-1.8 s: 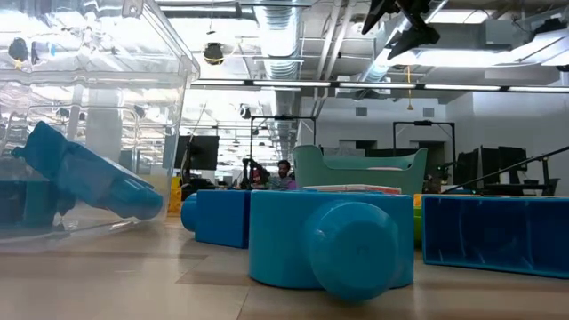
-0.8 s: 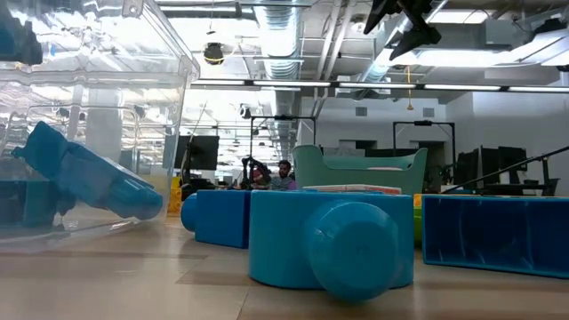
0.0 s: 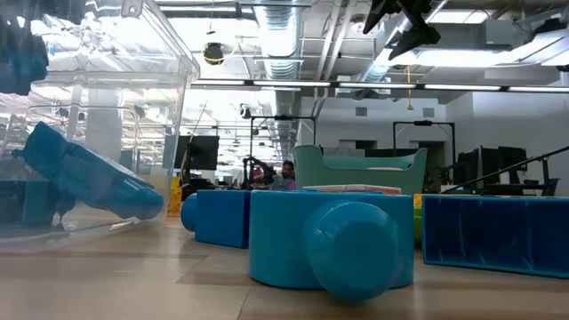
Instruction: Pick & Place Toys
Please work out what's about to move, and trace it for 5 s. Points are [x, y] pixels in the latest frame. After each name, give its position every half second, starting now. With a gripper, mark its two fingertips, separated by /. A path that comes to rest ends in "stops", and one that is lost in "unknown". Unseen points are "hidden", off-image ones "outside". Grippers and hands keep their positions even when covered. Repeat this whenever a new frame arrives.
blue toy block: [18, 71] [7, 176] hidden hidden hidden hidden hidden hidden hidden hidden hidden
robot's left gripper: [4, 90]/outside [6, 93]/outside [8, 92]/outside [29, 50]/[7, 7] outside [240, 3]/outside [219, 112]/[230, 107] [193, 168]/[206, 169] [165, 191]/[179, 194] [156, 201]/[169, 204] [162, 202]/[171, 204]

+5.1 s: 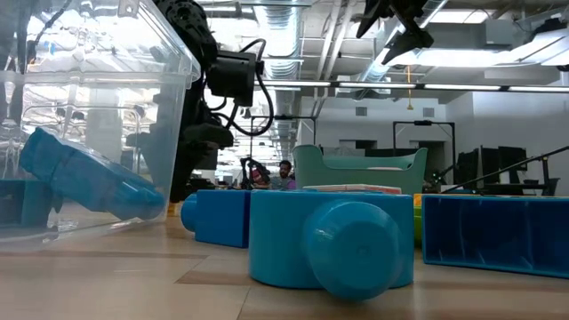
small orange toy block: [172, 202] [197, 150] hidden hidden hidden hidden hidden hidden hidden hidden hidden
robot's left gripper: [163, 202]/[171, 203] [202, 152]/[209, 149] outside outside outside outside outside outside outside outside outside
robot's right gripper: [356, 40]/[380, 65] [356, 40]/[380, 65] [356, 40]/[380, 65] [357, 40]/[380, 65] [357, 40]/[380, 65] [357, 38]/[379, 64] [357, 38]/[379, 64] [357, 38]/[380, 64] [360, 38]/[385, 64] [382, 31]/[410, 56] [430, 31]/[467, 49]

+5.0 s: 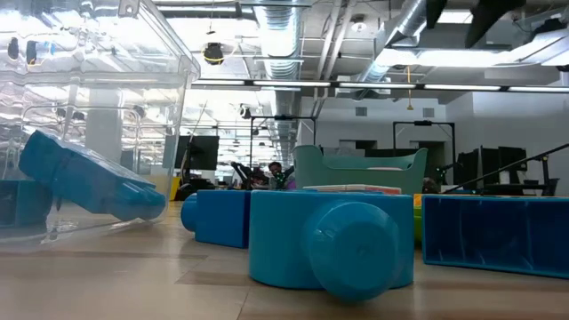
long orange toy block: hidden hidden hidden hidden hidden hidden hidden [517, 166] [430, 82] hidden hidden
robot's right gripper: [430, 31]/[467, 49] [471, 79]/[505, 96] [482, 164]/[508, 173] [494, 189]/[520, 198] [502, 198]/[523, 207] [519, 224]/[536, 224] [507, 221]/[519, 220] [489, 176]/[510, 187] [379, 40]/[392, 75] outside/[341, 1] outside

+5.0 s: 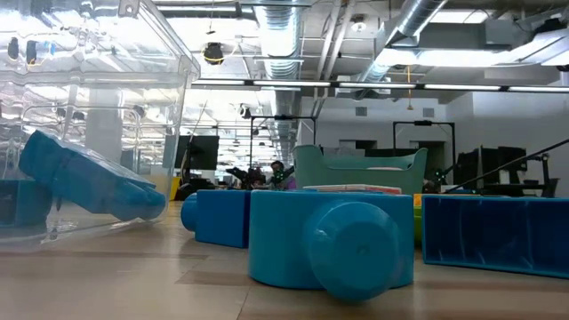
long orange toy block: hidden hidden hidden hidden hidden hidden [108, 4] [108, 11] [95, 70] hidden hidden
robot's right gripper: outside outside outside outside outside outside outside outside outside outside/[85, 2] outside/[154, 42]

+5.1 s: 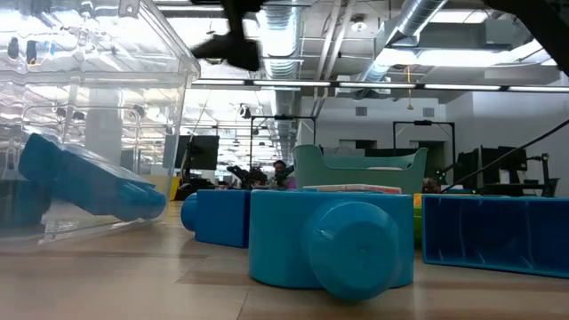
robot's right gripper: outside/[187, 56] [304, 62]/[322, 87] [414, 115]/[412, 127] [447, 131]/[488, 148] [453, 177]/[482, 173] [455, 186]/[472, 182] [477, 209]/[489, 201] [460, 210]/[470, 204] [453, 208]/[463, 206] [460, 209]/[468, 206] [469, 197]/[476, 196]

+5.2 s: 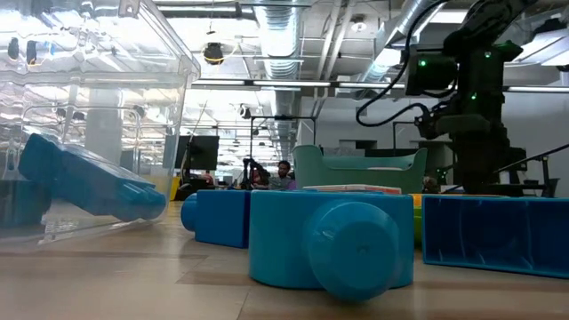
orange toy block: [469, 208] [469, 208] [469, 208] [469, 208] [469, 208] [472, 185] [443, 132] [387, 25] [378, 0] hidden hidden
robot's right gripper: [470, 194]/[475, 195] [479, 180]/[490, 183] [475, 200]/[494, 196] [482, 226]/[493, 219] [484, 222]/[493, 219] [482, 200]/[495, 200] [437, 137]/[454, 155] outside/[364, 18] outside/[363, 2] outside outside

